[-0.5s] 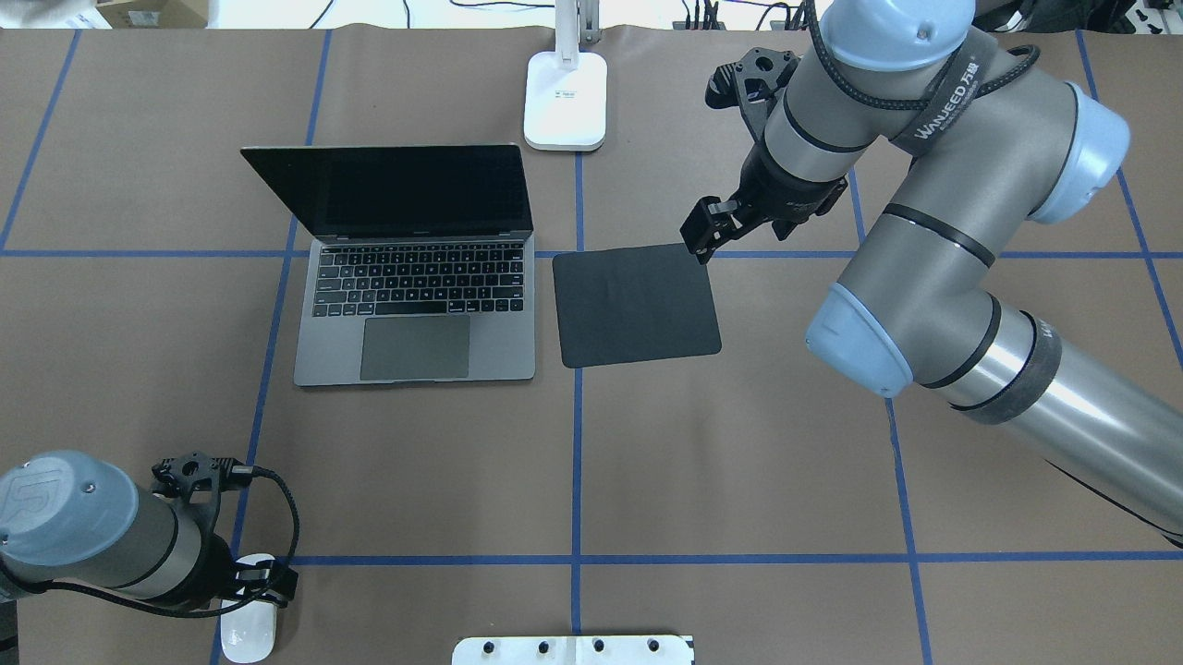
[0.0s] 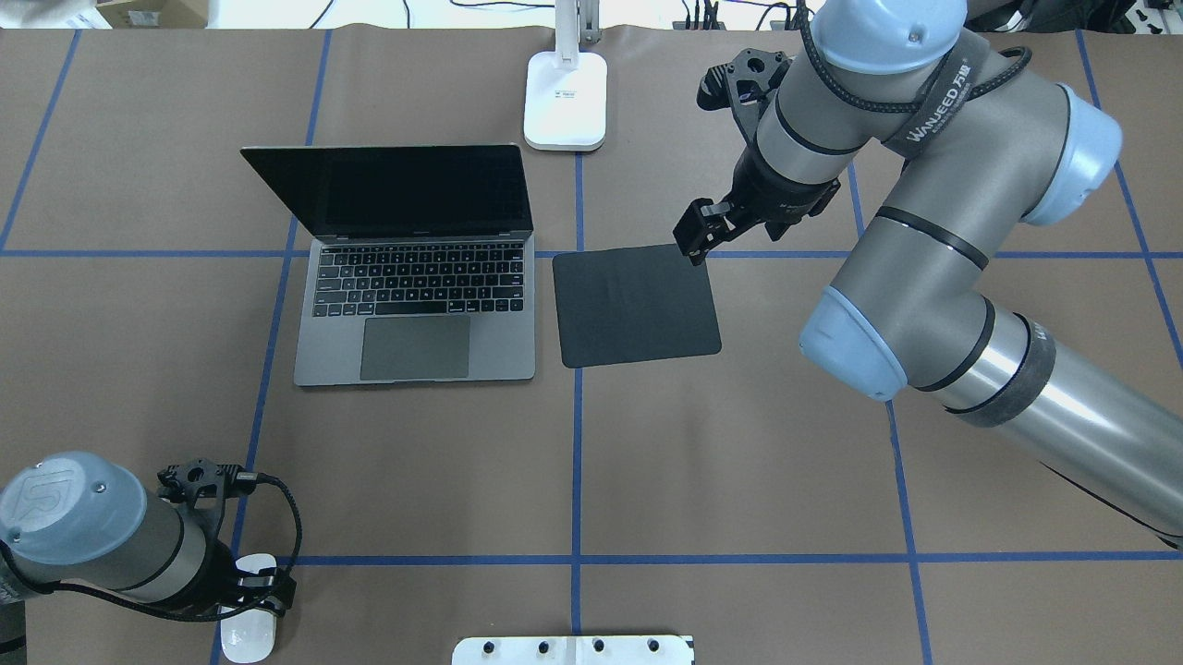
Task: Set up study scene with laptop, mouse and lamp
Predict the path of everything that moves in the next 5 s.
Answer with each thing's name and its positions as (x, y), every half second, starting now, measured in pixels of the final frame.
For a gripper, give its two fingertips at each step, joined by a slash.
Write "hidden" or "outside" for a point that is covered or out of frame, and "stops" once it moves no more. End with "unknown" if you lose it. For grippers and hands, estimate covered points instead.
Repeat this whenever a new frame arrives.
white computer mouse: (249, 608) (255, 609) (260, 609) (263, 607) (287, 574) (320, 526) (379, 443) (445, 384) (517, 354) (581, 326) (603, 305)
robot's left gripper: (219, 609)/(283, 608) (229, 612)/(286, 611) (237, 613)/(287, 612) (240, 612)/(290, 611) (247, 597)/(297, 597) (299, 526)/(348, 533) (348, 438)/(397, 450) (425, 379)/(474, 391) (507, 347)/(555, 357) (560, 325)/(608, 334) (582, 306)/(629, 312)
robot's right gripper: (696, 257)/(767, 234) (694, 257)/(765, 233) (694, 259)/(765, 235) (695, 263)/(766, 239) (700, 267)/(770, 243) (709, 270)/(779, 247) (721, 272)/(791, 249) (737, 267)/(808, 245) (754, 266)/(824, 246) (764, 266)/(835, 246) (769, 263)/(840, 243)

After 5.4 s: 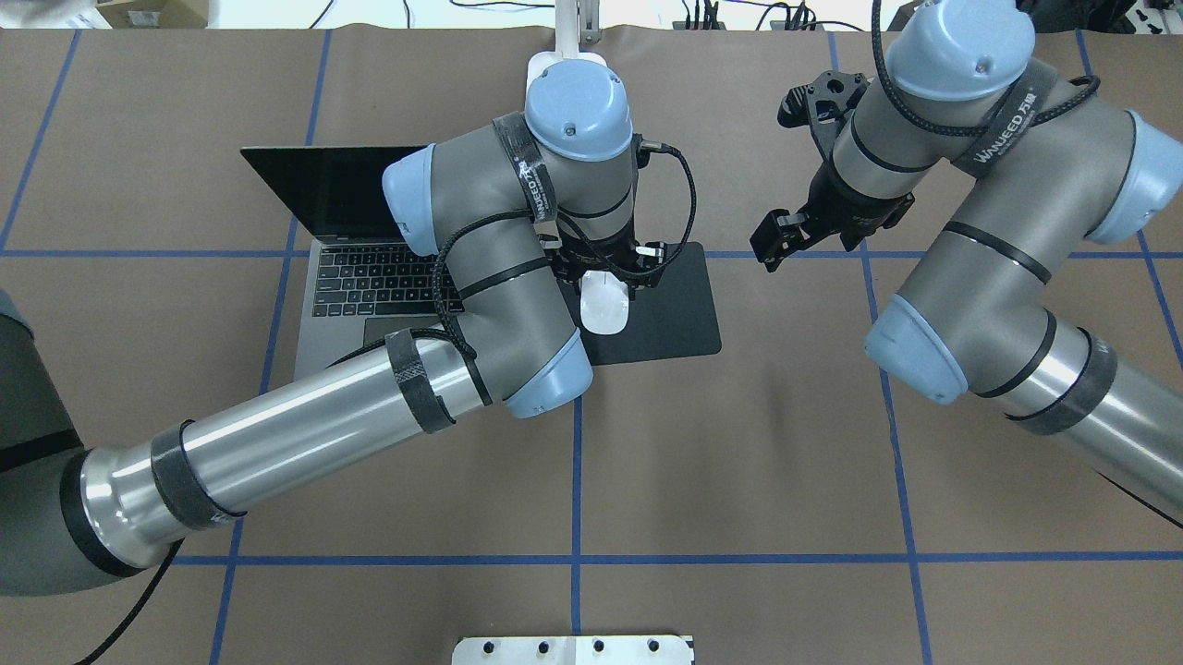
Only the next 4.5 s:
robot's left gripper: (583, 290)/(629, 294) (588, 281)/(633, 285) (582, 281)/(627, 284) (580, 281)/(626, 284) (576, 278)/(634, 282) (558, 285)/(623, 290) (479, 313)/(553, 324) (303, 257)/(377, 285) (89, 189)/(158, 222) outside
robot's right gripper: (770, 264)/(841, 244) (771, 264)/(842, 244) (772, 265)/(843, 245) (772, 265)/(843, 245) (773, 264)/(844, 245) (778, 257)/(849, 238) (805, 229)/(878, 212) (971, 165)/(1047, 155) (1117, 170)/outside outside

